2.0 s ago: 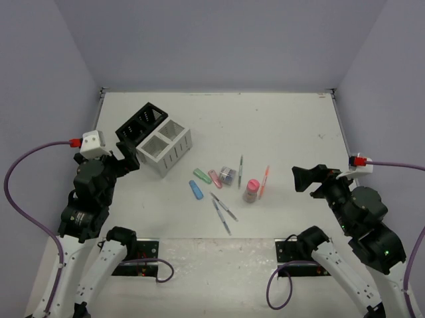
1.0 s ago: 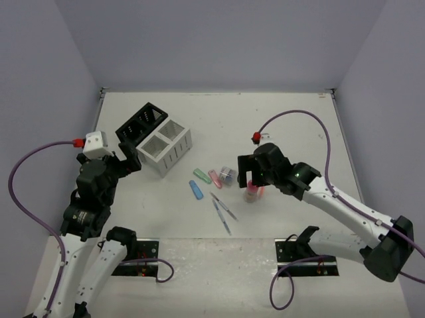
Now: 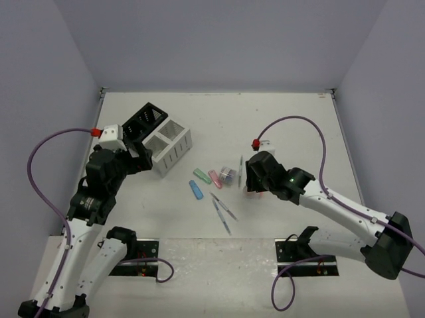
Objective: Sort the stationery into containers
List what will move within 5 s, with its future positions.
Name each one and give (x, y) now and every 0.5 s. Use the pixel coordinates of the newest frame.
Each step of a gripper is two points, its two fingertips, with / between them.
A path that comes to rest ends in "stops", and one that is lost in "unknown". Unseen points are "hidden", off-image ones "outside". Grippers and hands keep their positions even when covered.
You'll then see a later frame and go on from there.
pink-capped bottle: (253, 187) (219, 141) (171, 113) (174, 124) (171, 132) stops
orange pen: (264, 182) (264, 182) (264, 182) (264, 182) (264, 182) (264, 182) (264, 182) (264, 182) (263, 181) (259, 181) (254, 178)
robot's left gripper: (126, 153)/(151, 151) (125, 147)/(150, 145) (114, 152)/(140, 147) (115, 152)/(141, 148) (116, 152)/(142, 148) (116, 152)/(142, 148) (118, 152)/(144, 148) (119, 152)/(145, 149) (123, 152)/(148, 149) (126, 146)/(151, 145) (128, 144)/(153, 143)
robot's right gripper: (247, 182)/(258, 181) (227, 144)/(238, 141) (169, 106)/(179, 101) (170, 119)/(179, 114) (167, 123)/(184, 111) (208, 139)/(229, 132) (259, 167)/(273, 169) (259, 180)/(268, 182) (260, 181)/(264, 183) (258, 183)/(260, 184) (251, 184)/(254, 184)

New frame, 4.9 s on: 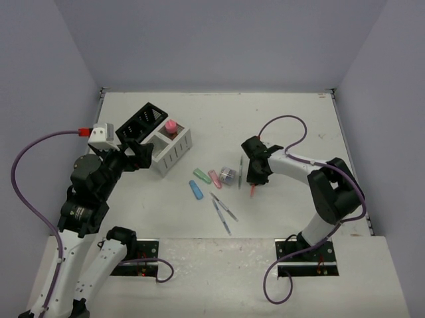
orange pen: (256, 181) (245, 161) (228, 163) (217, 155) hidden hidden hidden (151, 151) (151, 151) hidden hidden
green pen: (240, 172) (240, 172) (240, 172) (240, 172) (240, 172) (240, 172) (240, 172) (242, 173) (244, 167) (235, 162) (218, 144)
robot's left gripper: (127, 144)/(152, 144) (160, 139)/(178, 142) (222, 144)/(229, 155) (229, 145)/(230, 145) (154, 114)/(155, 114) (140, 124)/(140, 123) (133, 135)/(155, 125) (132, 123)/(157, 113) (174, 122)/(194, 121) (225, 132)/(234, 139) (234, 142)/(234, 142)
robot's right gripper: (251, 184)/(255, 184) (251, 168)/(252, 168) (226, 169)/(226, 168) (219, 173)/(225, 164) (235, 152)/(257, 150) (234, 158)/(257, 159) (238, 159)/(250, 161) (242, 171)/(245, 171) (245, 167)/(246, 167) (233, 158)/(234, 158) (225, 162)/(235, 153)

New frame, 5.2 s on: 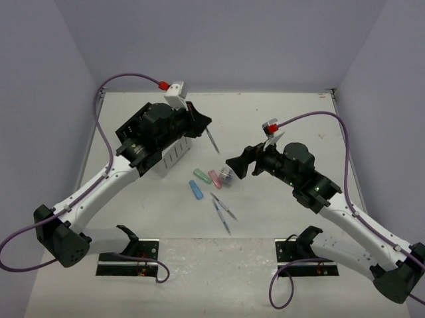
green pen: (210, 136) hidden hidden (151, 150) (151, 150) hidden hidden hidden hidden hidden hidden
grey-purple pen: (224, 207) (224, 207) (224, 207) (224, 206) (224, 205) (226, 200) (221, 181) (211, 166) (199, 151) hidden hidden
robot's left gripper: (208, 118)/(209, 118) (138, 120)/(139, 120) (130, 138)/(153, 126) (138, 125)/(162, 117) (143, 129)/(167, 124) (164, 139)/(185, 138) (193, 150)/(206, 152) (219, 159)/(220, 159) (163, 125)/(163, 124) (140, 133)/(141, 133) (136, 143)/(157, 131)
robot's right gripper: (227, 160)/(246, 150) (234, 168)/(254, 160) (226, 195)/(236, 189) (229, 208)/(234, 204) (226, 208)/(230, 206) (230, 205)/(231, 204) (221, 185)/(223, 184) (216, 180)/(221, 177) (216, 192)/(236, 181) (218, 213)/(232, 204) (222, 218)/(224, 216)

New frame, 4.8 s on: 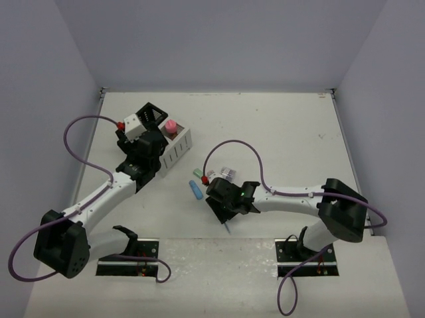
blue pen: (221, 217) (220, 213) (219, 189) (218, 180) (196, 148) hidden (150, 148) (150, 148) hidden hidden hidden
clear jar of paper clips: (227, 176) (227, 176) hidden (227, 176) (227, 176) (227, 176) (227, 176) (227, 176) hidden hidden (216, 182)
robot's left gripper: (135, 144)/(155, 133) (146, 136)/(167, 127) (187, 148)/(200, 151) (216, 166)/(217, 169) (197, 138)/(197, 138) (132, 125)/(132, 125) (132, 138)/(154, 126) (142, 132)/(164, 126) (152, 140)/(173, 136) (165, 145)/(185, 143) (196, 156)/(207, 158)
robot's right gripper: (219, 218)/(228, 211) (220, 216)/(221, 216) (221, 194)/(221, 194) (217, 181)/(217, 181) (214, 186)/(234, 170) (217, 190)/(237, 177) (216, 175)/(231, 169) (216, 173)/(238, 169) (220, 174)/(238, 179) (225, 177)/(238, 177) (213, 185)/(222, 172)

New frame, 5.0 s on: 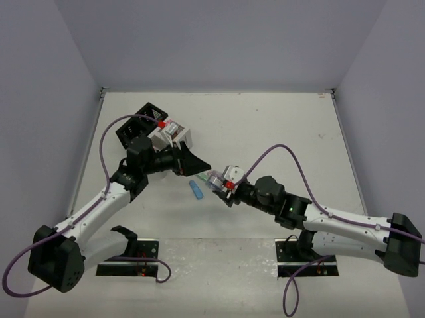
clear jar of paper clips: (216, 182) (212, 186) (214, 170) hidden hidden hidden hidden hidden (151, 121) stops
robot's left gripper: (201, 164)/(210, 166) (218, 178)/(222, 181) (216, 159)/(223, 162) (125, 91)/(138, 82) (131, 92)/(145, 86) (132, 103)/(146, 97) (136, 108)/(149, 103) (133, 109)/(150, 101) (130, 108)/(150, 98) (100, 101)/(123, 87) (114, 124)/(139, 117)
robot's right gripper: (212, 190)/(220, 176) (209, 193)/(214, 178) (210, 190)/(222, 164) (225, 176)/(245, 156) (225, 178)/(245, 158) (225, 179)/(245, 159) (225, 180)/(244, 160) (224, 181)/(242, 161) (223, 178)/(242, 161) (212, 179)/(225, 172) (214, 186)/(222, 181)

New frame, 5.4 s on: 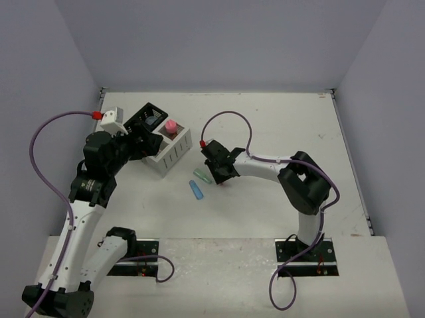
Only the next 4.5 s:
pink mini highlighter: (216, 177) (214, 150) (212, 156) (141, 126) hidden hidden hidden hidden hidden hidden
green mini highlighter: (203, 176) (203, 176) (203, 176) (203, 176) (203, 176) (203, 176) hidden (210, 145) (211, 144) (168, 122)
robot's left gripper: (140, 139)/(161, 136) (190, 147)/(205, 148) (217, 147)/(218, 147) (113, 104)/(115, 103) (111, 128)/(125, 113) (105, 117)/(123, 100) (118, 117)/(138, 106) (172, 122)/(188, 120) (218, 134)/(222, 135) (199, 116)/(201, 116)
robot's right gripper: (219, 180)/(222, 178) (215, 157)/(218, 155) (210, 164)/(217, 159) (215, 164)/(236, 154) (208, 177)/(225, 166) (200, 175)/(210, 167) (206, 176)/(208, 175) (212, 160)/(215, 158) (210, 149)/(214, 146) (202, 152)/(223, 140)

